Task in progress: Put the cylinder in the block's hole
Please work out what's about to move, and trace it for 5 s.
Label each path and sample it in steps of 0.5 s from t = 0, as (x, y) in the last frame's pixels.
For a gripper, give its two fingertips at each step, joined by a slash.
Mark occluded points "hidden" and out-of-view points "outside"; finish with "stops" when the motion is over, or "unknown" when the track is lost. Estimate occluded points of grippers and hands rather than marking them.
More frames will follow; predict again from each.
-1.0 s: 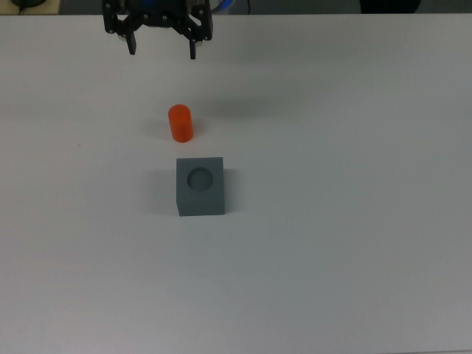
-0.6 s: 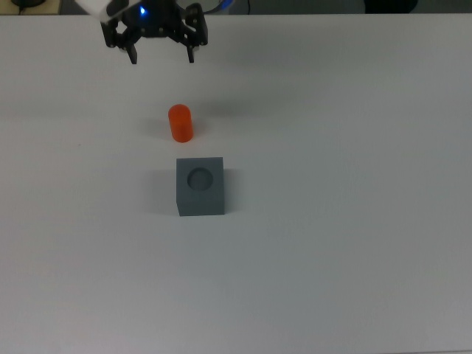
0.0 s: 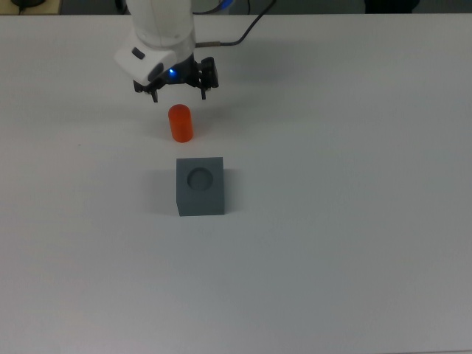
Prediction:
orange cylinder: (181, 123) (180, 123) (178, 124) (170, 116) (183, 140) (190, 166) (195, 167) (199, 169) stops
gripper: (158, 98)/(202, 96) (160, 110)/(201, 107) (169, 116)/(192, 114) (155, 103)/(179, 103) (172, 134)/(198, 132) (176, 156)/(202, 153) (182, 157)/(207, 154) (187, 159)/(212, 157) (175, 155)/(222, 152) (157, 92)/(210, 93) (151, 44)/(204, 46)

